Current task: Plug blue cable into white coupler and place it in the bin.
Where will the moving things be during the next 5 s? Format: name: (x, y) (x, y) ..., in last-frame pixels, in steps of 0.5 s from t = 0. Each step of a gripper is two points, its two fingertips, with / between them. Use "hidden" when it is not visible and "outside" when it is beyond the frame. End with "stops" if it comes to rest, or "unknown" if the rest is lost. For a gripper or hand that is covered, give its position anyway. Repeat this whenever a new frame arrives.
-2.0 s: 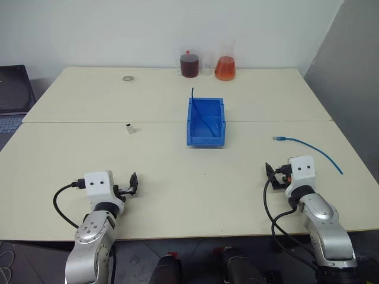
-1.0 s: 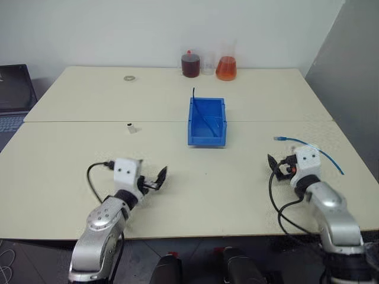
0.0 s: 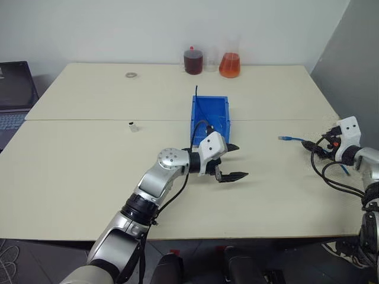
blue ethernet cable: (314, 148) (315, 148) (317, 149) (317, 155) (315, 165) (313, 175) (313, 177) (312, 177) (254, 185) (235, 188) (235, 188)
left gripper: (239, 148)/(249, 173) (232, 155)/(241, 180) (229, 158)/(239, 183) (229, 156)/(239, 181) (230, 154)/(240, 179) (232, 152)/(241, 177) (233, 152)/(242, 177) (230, 151)/(239, 177) (174, 160)/(188, 184) (154, 197)/(176, 212) (160, 172)/(172, 196)
right gripper: (301, 142)/(325, 131) (288, 143)/(307, 134) (279, 143)/(297, 136) (280, 144)/(294, 139) (284, 147)/(294, 143) (287, 149)/(294, 146) (294, 154)/(296, 152) (291, 154)/(293, 152) (221, 168)/(223, 163) (201, 189)/(201, 176) (218, 184)/(220, 162)

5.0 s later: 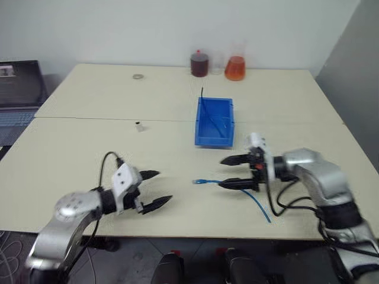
blue ethernet cable: (235, 188) (235, 188) (235, 188) (235, 181) (284, 126) (292, 127) (293, 126) (292, 119) (292, 112) (295, 104) (297, 100)
left gripper: (160, 172)/(172, 196) (191, 172)/(192, 196) (194, 180)/(194, 191) (195, 176)/(196, 180) (226, 149)/(227, 151) (228, 156)/(229, 157) (228, 158)/(229, 160) (205, 151)/(211, 155) (182, 145)/(193, 149) (136, 134)/(159, 138) (123, 130)/(149, 128)
right gripper: (218, 184)/(220, 162) (235, 188)/(244, 170) (239, 179)/(251, 166) (236, 179)/(248, 164) (227, 166)/(235, 159) (227, 155)/(232, 153) (224, 151)/(227, 150) (228, 146)/(230, 144) (231, 140)/(233, 138) (233, 132)/(236, 130) (235, 130)/(237, 128)

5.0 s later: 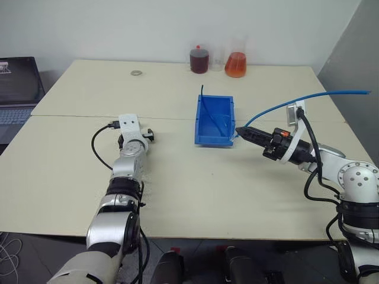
blue ethernet cable: (297, 100) (301, 98) (305, 98) (300, 93) (273, 118) (246, 143) (235, 156) (235, 162) (234, 169) (241, 126) (235, 84)
white coupler: hidden hidden hidden (171, 151) (186, 165) (202, 180) (207, 186) (206, 186) (204, 186) (204, 165) (205, 123)
left gripper: (123, 130)/(149, 128) (126, 126)/(150, 125) (131, 126)/(140, 126) (168, 150)/(175, 156) (184, 164)/(189, 171) (200, 177)/(204, 186) (206, 183)/(209, 192) (205, 183)/(208, 192) (203, 184)/(206, 193) (196, 165)/(202, 187) (178, 131)/(196, 147)
right gripper: (235, 130)/(237, 128) (238, 127)/(240, 125) (242, 125)/(245, 124) (236, 128)/(238, 126) (222, 149)/(224, 146) (209, 170)/(210, 166) (203, 179)/(204, 174) (202, 180)/(203, 175) (201, 181)/(201, 176) (203, 155)/(205, 151) (207, 111)/(208, 109)

